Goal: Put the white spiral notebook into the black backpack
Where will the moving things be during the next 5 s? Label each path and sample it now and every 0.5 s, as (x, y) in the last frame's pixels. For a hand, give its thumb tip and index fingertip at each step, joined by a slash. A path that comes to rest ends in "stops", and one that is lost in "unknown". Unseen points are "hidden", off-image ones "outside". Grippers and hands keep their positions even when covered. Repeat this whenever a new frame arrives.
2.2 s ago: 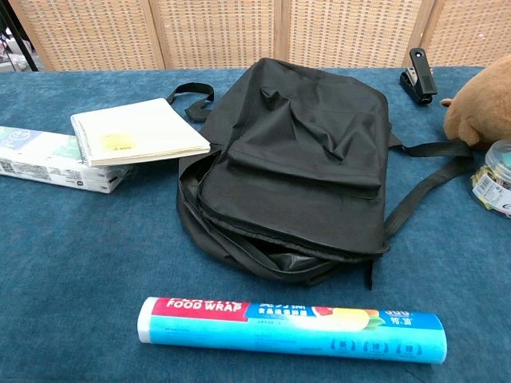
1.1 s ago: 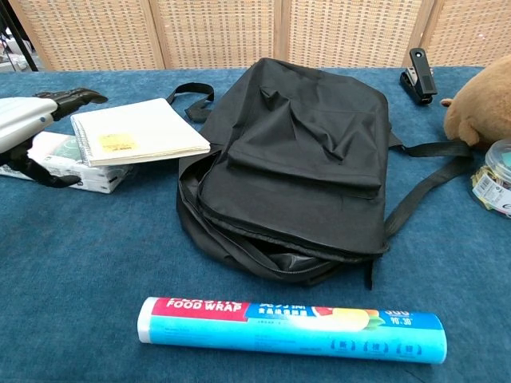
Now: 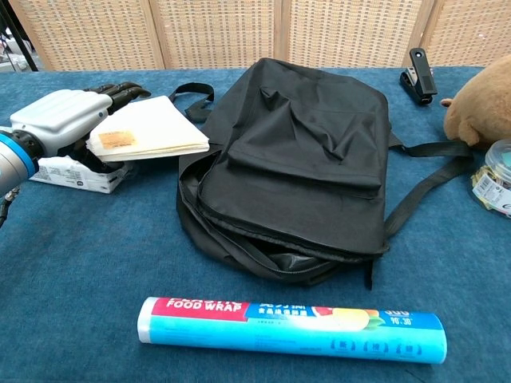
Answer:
white spiral notebook: (140, 128) (139, 124) (129, 118) (119, 99) (112, 71) (109, 66) (112, 74) (111, 72) (105, 71) (97, 70) (98, 63)
left robot hand: (123, 164)/(151, 94) (116, 158)/(143, 98) (101, 143)/(118, 114) (89, 105)/(99, 90) (81, 56)/(89, 37) (77, 46)/(86, 25) (81, 57)/(90, 36) (80, 55)/(89, 34) (74, 55)/(83, 34) (64, 50)/(72, 28) (52, 30)/(60, 13)
right robot hand: outside outside outside outside (457, 231)/(382, 135) (350, 251)/(291, 162) (311, 259)/(272, 179) (306, 263)/(275, 189) (312, 248)/(288, 201) (318, 204)/(303, 190) (323, 154)/(314, 139)

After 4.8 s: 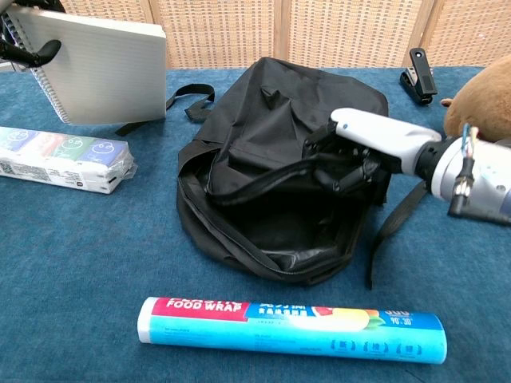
white spiral notebook: (94, 68) (104, 56) (122, 43) (165, 47) (207, 61) (220, 59) (232, 58) (259, 65) (276, 113) (298, 173) (299, 183)
black backpack: (286, 169) (288, 166) (290, 164) (291, 163) (297, 163) stops
left robot hand: (58, 42)/(65, 19) (42, 12)/(51, 3) outside (64, 0)/(80, 0) (113, 3)/(121, 0) (123, 1)/(134, 0) (139, 0)/(150, 0) (172, 0)/(180, 0) (219, 59)/(228, 34) (255, 133)/(269, 105) (266, 163)/(283, 141)
right robot hand: (315, 173)/(306, 160) (337, 125)/(327, 108) (354, 103)/(346, 87) (359, 95)/(353, 77) (367, 86)/(361, 70) (368, 85)/(363, 69) (370, 85)/(364, 69) (366, 85)/(361, 69) (367, 86)/(362, 69) (366, 88)/(360, 69) (355, 95)/(348, 76)

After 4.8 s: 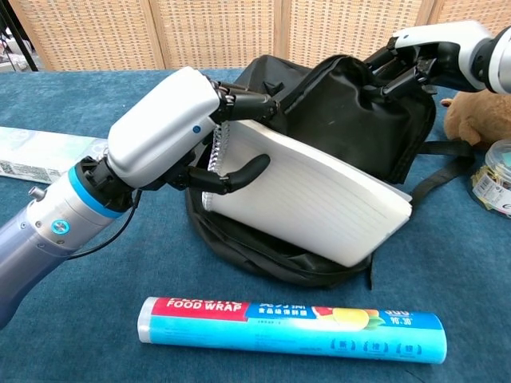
white spiral notebook: (302, 191) (294, 172) (294, 171) (297, 176) (300, 177) (301, 169) (295, 159) (287, 154) (285, 156) (283, 161) (282, 165)
left robot hand: (267, 158)/(285, 132) (264, 170)/(279, 156) (267, 173)/(283, 164) (271, 193)/(287, 186) (276, 202)/(291, 197) (283, 199)/(298, 192) (277, 187)/(289, 180) (266, 178)/(278, 172) (248, 184)/(281, 138) (228, 186)/(280, 94) (186, 146)/(220, 41)
right robot hand: (363, 91)/(357, 73) (342, 102)/(334, 82) (327, 105)/(320, 85) (321, 103)/(314, 84) (316, 101)/(308, 82) (310, 99)/(303, 80) (313, 94)/(304, 75) (321, 93)/(313, 73) (334, 95)/(326, 76) (345, 98)/(338, 80) (339, 122)/(329, 105)

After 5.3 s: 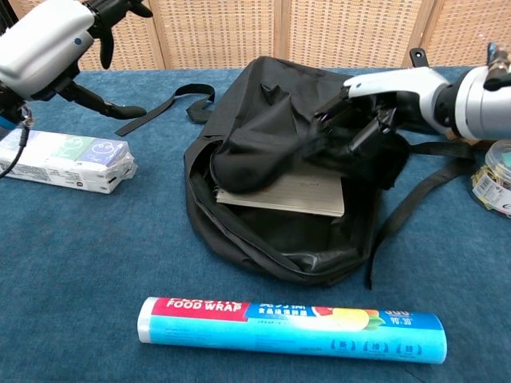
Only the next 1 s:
left robot hand: (145, 112)/(152, 15) (97, 99)/(89, 8) outside
right robot hand: (329, 151)/(311, 137) (335, 185)/(293, 104) outside

